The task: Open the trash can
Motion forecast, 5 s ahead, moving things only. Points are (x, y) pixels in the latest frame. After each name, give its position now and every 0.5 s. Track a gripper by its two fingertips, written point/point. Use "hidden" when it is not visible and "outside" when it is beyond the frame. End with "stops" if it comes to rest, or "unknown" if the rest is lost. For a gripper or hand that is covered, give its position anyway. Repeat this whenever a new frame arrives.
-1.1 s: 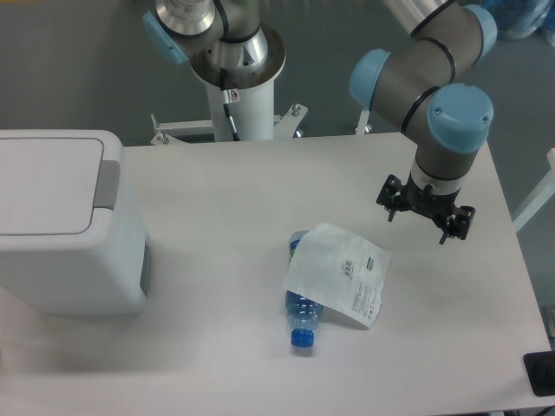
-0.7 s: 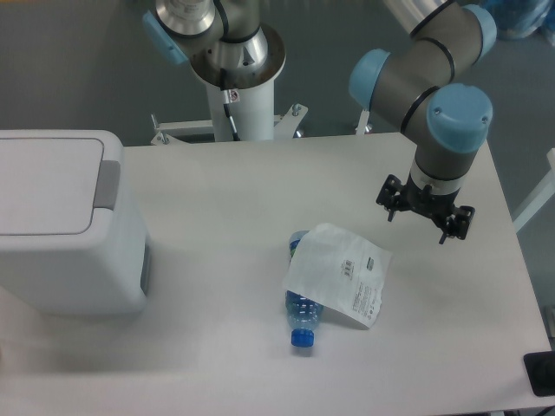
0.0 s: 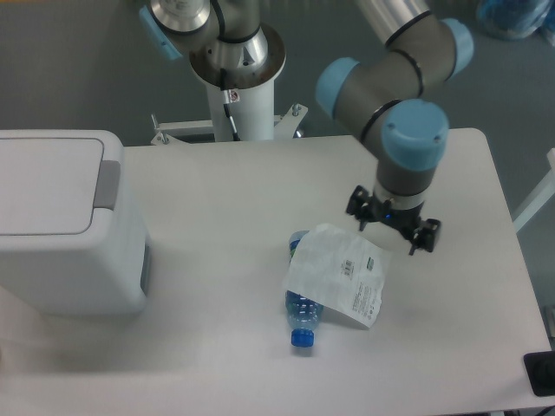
gripper: (413, 248)/(368, 225) (369, 266)/(318, 251) (359, 259)/(306, 246) (312, 246)/(255, 230) (290, 239)/(232, 220) (239, 223)/(176, 208) (206, 207)/(143, 189) (200, 208)/(136, 191) (183, 193)/(122, 174) (179, 201)/(117, 185) (175, 209)/(114, 194)

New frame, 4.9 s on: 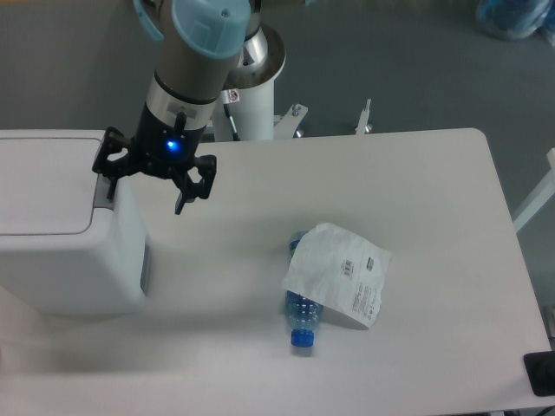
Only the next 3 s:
gripper: (176, 209)/(114, 195) (176, 209)/(114, 195) (174, 210)/(112, 196) (178, 220)/(113, 203) (263, 221)/(198, 212) (332, 234)/(272, 225) (358, 250)/(301, 234)

